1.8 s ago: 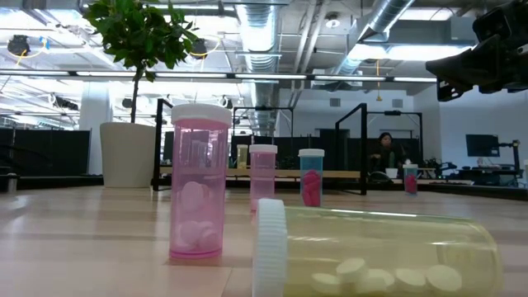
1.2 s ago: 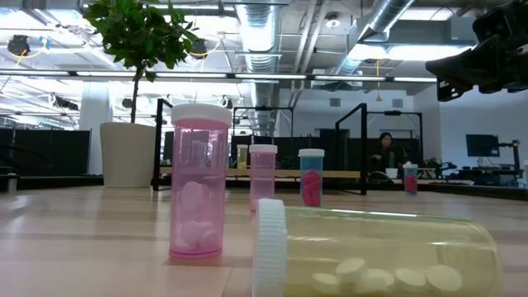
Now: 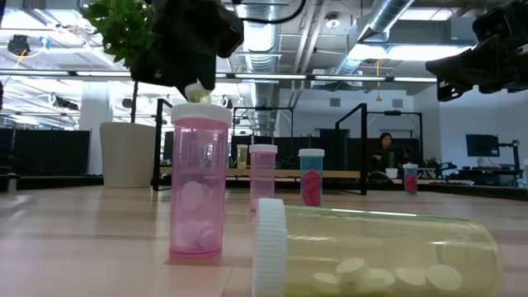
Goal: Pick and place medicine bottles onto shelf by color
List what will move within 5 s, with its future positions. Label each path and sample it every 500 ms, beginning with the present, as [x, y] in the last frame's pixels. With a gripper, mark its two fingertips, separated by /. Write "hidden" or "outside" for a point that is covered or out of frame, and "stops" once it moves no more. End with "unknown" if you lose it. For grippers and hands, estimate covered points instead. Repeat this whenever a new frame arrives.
yellow pill bottle with white cap: [200, 113] [197, 130] [196, 136] [207, 141] [209, 149] [209, 153] stops
robot's left gripper: [196, 103]/[206, 93] [201, 130]/[207, 125] [201, 130]/[205, 126] [210, 131]/[211, 129] [210, 136]/[211, 135] [209, 142]/[208, 141] [211, 143]/[211, 142] [215, 136]/[215, 135] [241, 107]/[244, 103] [285, 81]/[288, 71] [313, 62]/[322, 49]

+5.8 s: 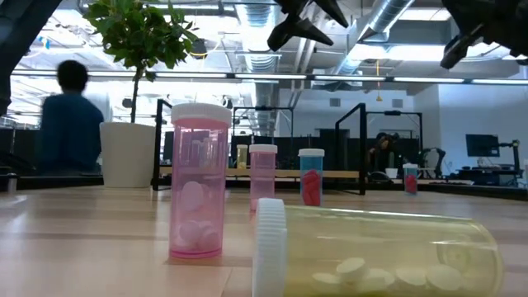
robot's left gripper: [333, 43]/[346, 27] [328, 48]/[341, 35] [322, 54]/[334, 43] [321, 55]/[333, 44] [318, 59]/[329, 48] [316, 61]/[327, 50] [313, 64]/[324, 53] [307, 69]/[317, 60] [303, 72]/[313, 63] stops
robot's right gripper: outside [423, 22]/[422, 25] [425, 18]/[424, 22] [411, 27]/[413, 36] [432, 72]/[445, 80] [418, 107]/[434, 113] [408, 141]/[422, 144] [405, 153]/[417, 155] [401, 157]/[408, 161] [397, 163]/[405, 165] [402, 168]/[409, 168]

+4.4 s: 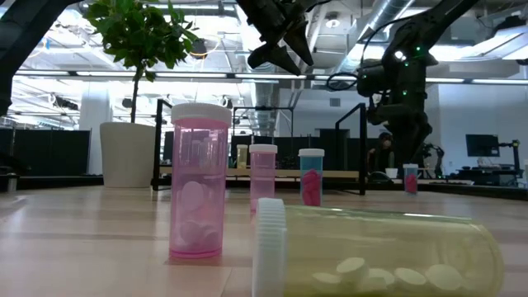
blue bottle with red pills: [411, 179] [411, 179] [411, 179] [419, 172] [434, 148] [417, 109] [366, 80] [341, 114] [315, 148] [313, 155] [312, 156]
robot's left gripper: [300, 74]/[310, 66] [300, 74]/[310, 66] [300, 75]/[310, 66] [300, 74]/[310, 66] [297, 77]/[307, 67] [276, 67]/[285, 55] [231, 34]/[241, 23] [199, 1]/outside outside outside outside
robot's right gripper: [398, 164]/[405, 166] [402, 166]/[409, 166] [405, 180]/[412, 179] [417, 177]/[420, 177] [431, 145]/[434, 146] [422, 92]/[422, 100] [354, 71]/[352, 77] [309, 110]/[311, 113] [305, 153]/[311, 154] [309, 154]/[313, 155] [312, 155]/[313, 154]

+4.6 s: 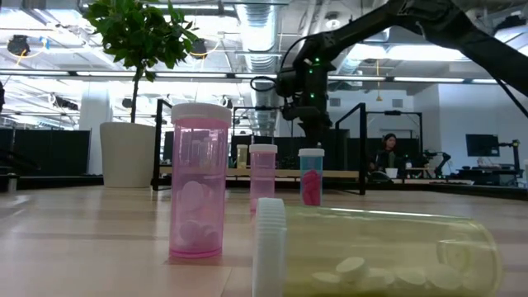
robot's right gripper: [312, 155]/[315, 155] [311, 155]/[312, 154] [309, 155]/[311, 154] [305, 157]/[309, 158] [304, 157]/[308, 157] [296, 125]/[302, 127] [324, 57]/[332, 64] [427, 35]/[434, 45] outside/[521, 104] outside outside

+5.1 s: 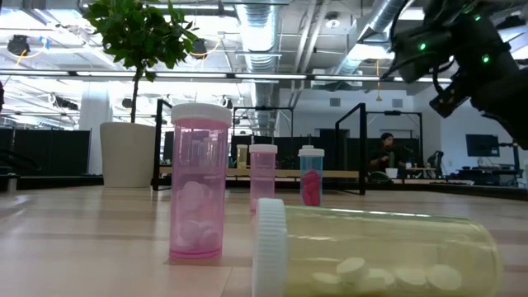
yellow pill bottle with white cap: hidden hidden [507, 195] [509, 195] [512, 195] [512, 195] [516, 195] [520, 195] [488, 179] [448, 160] [407, 140]
robot's right gripper: outside outside outside/[521, 165] [526, 169]/[505, 168] [509, 154]/[479, 160] [487, 163]/[455, 167] outside/[499, 179] outside/[506, 194] [516, 206]/[480, 206] [498, 205]/[478, 204] [404, 151]/[392, 150]

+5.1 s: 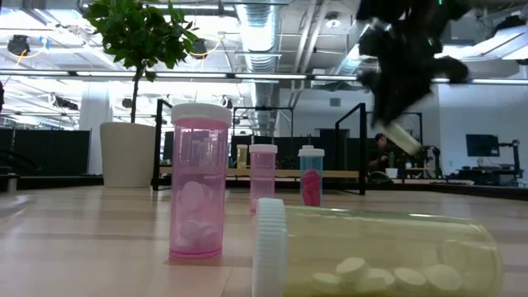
yellow pill bottle with white cap: [399, 136] [357, 49] hidden hidden hidden hidden hidden hidden hidden hidden hidden
robot's left gripper: outside [242, 1]/outside outside outside outside outside outside outside outside outside outside
robot's right gripper: [381, 127]/[371, 126] [337, 22]/[334, 27] outside outside outside outside outside outside outside outside outside

